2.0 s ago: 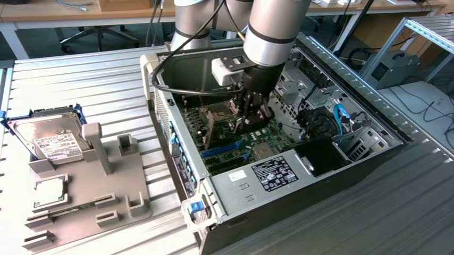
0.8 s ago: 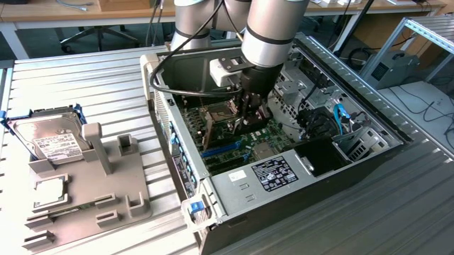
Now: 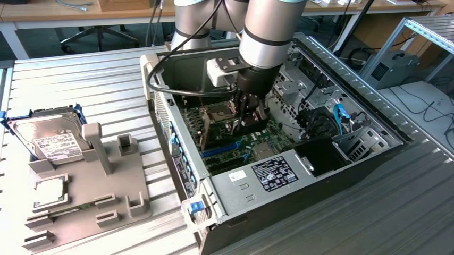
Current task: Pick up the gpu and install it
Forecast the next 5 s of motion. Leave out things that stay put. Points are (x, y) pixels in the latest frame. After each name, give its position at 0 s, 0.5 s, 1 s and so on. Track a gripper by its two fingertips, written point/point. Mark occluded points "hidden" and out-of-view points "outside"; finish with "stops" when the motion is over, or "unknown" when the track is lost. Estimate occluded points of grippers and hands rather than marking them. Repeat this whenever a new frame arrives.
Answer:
black graphics card: (236, 127) (234, 129) (232, 130) (231, 131) (231, 131) (230, 132) (229, 132) (228, 133) stops
gripper: (238, 122)/(241, 128) (234, 126)/(237, 132) (233, 127)/(236, 132) (232, 127)/(235, 133) (232, 128)/(235, 133) (231, 128)/(234, 134) (230, 129)/(233, 135) (229, 130)/(232, 135) (227, 131)/(230, 136) stops

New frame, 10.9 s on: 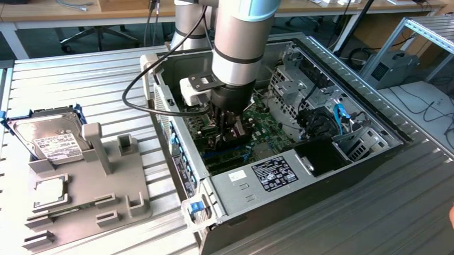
gripper: (221, 138)/(224, 143) (221, 138)/(224, 143) (220, 138)/(224, 144) (220, 136)/(224, 145) (220, 133)/(225, 141) (219, 127)/(224, 135) (221, 127)/(223, 130) (228, 126)/(228, 127) stops

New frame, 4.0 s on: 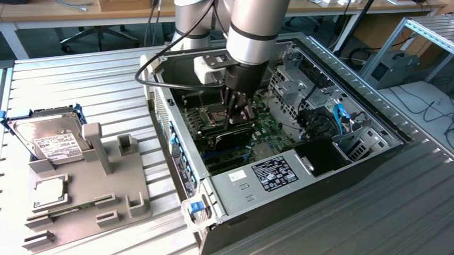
gripper: (230, 126)/(230, 126) (230, 126)/(230, 126) (229, 128)/(229, 128) (225, 131)/(225, 131) (217, 133)/(217, 134) (213, 135)/(213, 136) (210, 136)/(210, 137) stops

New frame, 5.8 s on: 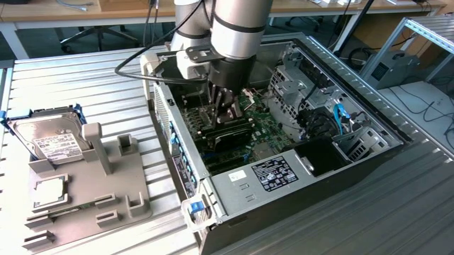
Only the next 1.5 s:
gripper: (220, 125)/(220, 126) (229, 123)/(229, 123) (233, 122)/(233, 122) (235, 120)/(235, 120)

